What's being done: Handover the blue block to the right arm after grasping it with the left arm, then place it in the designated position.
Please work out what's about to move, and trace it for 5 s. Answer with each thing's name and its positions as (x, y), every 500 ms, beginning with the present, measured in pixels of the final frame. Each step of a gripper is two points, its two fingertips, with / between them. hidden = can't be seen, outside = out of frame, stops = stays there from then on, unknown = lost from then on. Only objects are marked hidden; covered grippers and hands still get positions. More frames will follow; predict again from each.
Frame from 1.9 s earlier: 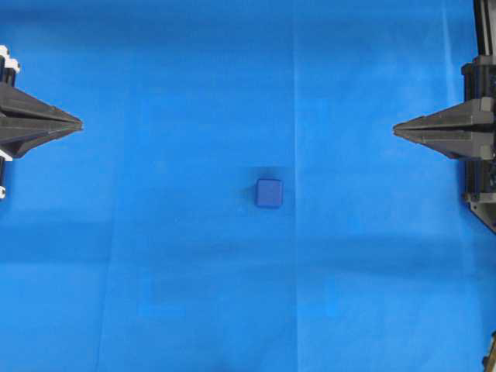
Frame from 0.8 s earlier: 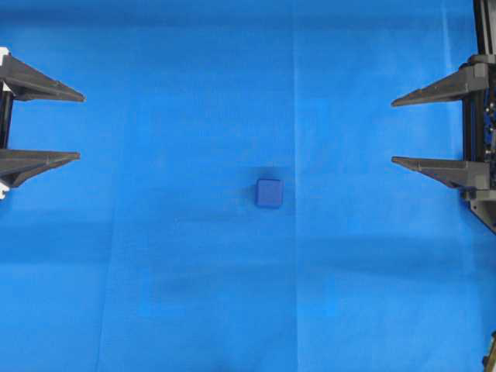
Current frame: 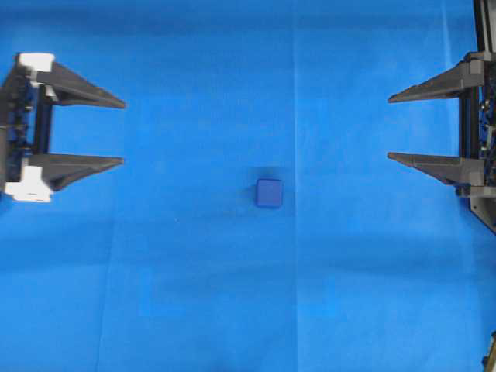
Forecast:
left gripper: (126, 105)/(124, 161) (218, 105)/(219, 160) (246, 116)/(248, 168) (273, 126)/(276, 176) (281, 132)/(284, 184) (278, 136)/(279, 193) (277, 136)/(279, 193) (277, 136)/(279, 193) (276, 149)/(277, 201) (274, 162)/(276, 209) (272, 170)/(274, 213)
right gripper: (388, 100)/(387, 155) (387, 98)/(386, 152) (387, 98)/(385, 152) (386, 98)/(384, 153) (384, 99)/(382, 153) (381, 100)/(380, 153) (381, 100)/(380, 153) (381, 100)/(380, 153) (380, 101)/(379, 154) stops

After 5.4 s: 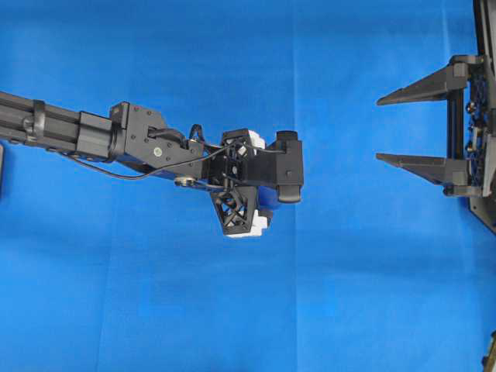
blue block: (269, 193) (268, 194) (268, 187) (270, 179) (272, 168) (273, 162) (273, 162) (273, 162) (273, 162) (268, 160) (251, 153)
left gripper: (270, 174)/(272, 215) (270, 180)/(272, 208) (270, 173)/(272, 202) (272, 163)/(274, 195) (276, 150)/(278, 186) (277, 143)/(279, 181) (277, 143)/(279, 181) (277, 143)/(279, 181) (278, 143)/(280, 181) (272, 140)/(275, 180) (254, 131)/(258, 175)

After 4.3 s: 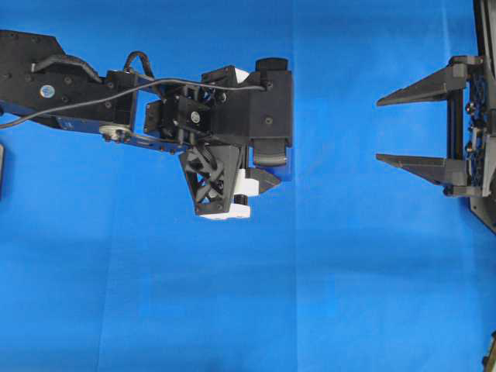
blue block: (274, 162) (257, 155) (240, 149) (226, 143) stops
left gripper: (279, 143)/(281, 181) (261, 135)/(264, 176) (242, 126)/(248, 171) (228, 119)/(235, 167) stops
right gripper: (377, 103)/(376, 156) (377, 103)/(376, 156) (377, 103)/(376, 156) (377, 104)/(376, 157) (378, 114)/(374, 165) (376, 124)/(370, 158) (374, 127)/(368, 154) (374, 128)/(368, 153) (374, 128)/(368, 153) (366, 127)/(361, 153) (309, 126)/(312, 151)

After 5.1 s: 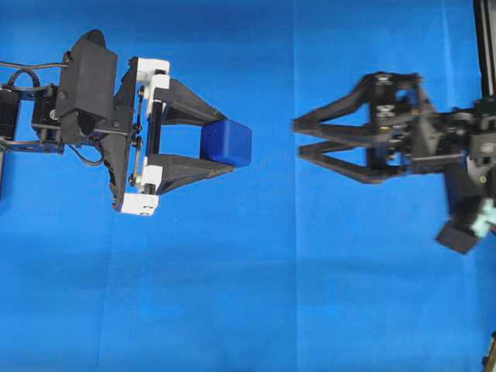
blue block: (226, 143) (226, 143) (226, 143) (226, 141) (226, 139) (226, 136) (252, 137) (288, 135) (323, 134) (324, 146) (327, 149)
left gripper: (228, 119)/(236, 167) (227, 118)/(235, 167) (227, 118)/(235, 167) (227, 116)/(235, 164) (226, 113)/(235, 162) (222, 111)/(231, 176) (226, 121)/(225, 176) (223, 119)/(222, 174) (221, 117)/(219, 173) stops
right gripper: (293, 126)/(298, 151) (237, 128)/(250, 153) (205, 129)/(222, 153) (205, 129)/(222, 151) (205, 128)/(222, 148) (205, 126)/(221, 147) (231, 125)/(245, 148) (269, 123)/(279, 147) (305, 122)/(312, 148) (306, 125)/(319, 167) (310, 129)/(313, 174)

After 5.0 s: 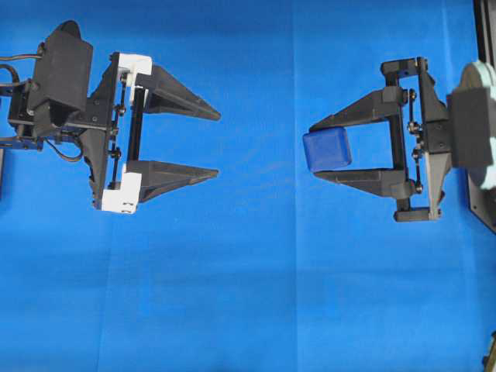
blue block: (327, 149) (327, 149) (328, 149) (328, 149) (328, 149) (333, 150) (344, 154) (347, 156) (345, 157) (325, 167) (295, 182)
right gripper: (310, 129)/(313, 174) (310, 129)/(313, 174) (310, 129)/(313, 174) (310, 129)/(313, 174) (310, 129)/(313, 174) (317, 130)/(319, 174) (330, 136)/(329, 176) (333, 139)/(332, 178) (331, 140)/(331, 179) (313, 151)/(312, 188) (285, 167)/(284, 200)

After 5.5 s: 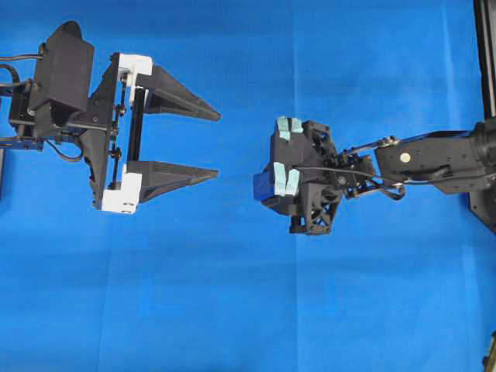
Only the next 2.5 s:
blue block: (269, 186) (264, 191) (263, 191) (273, 191) (280, 191) (281, 191)
right gripper: (262, 172)/(260, 202) (258, 177)/(257, 207) (257, 177)/(255, 207) (259, 171)/(257, 210) (264, 161)/(261, 204) (290, 132)/(285, 181)

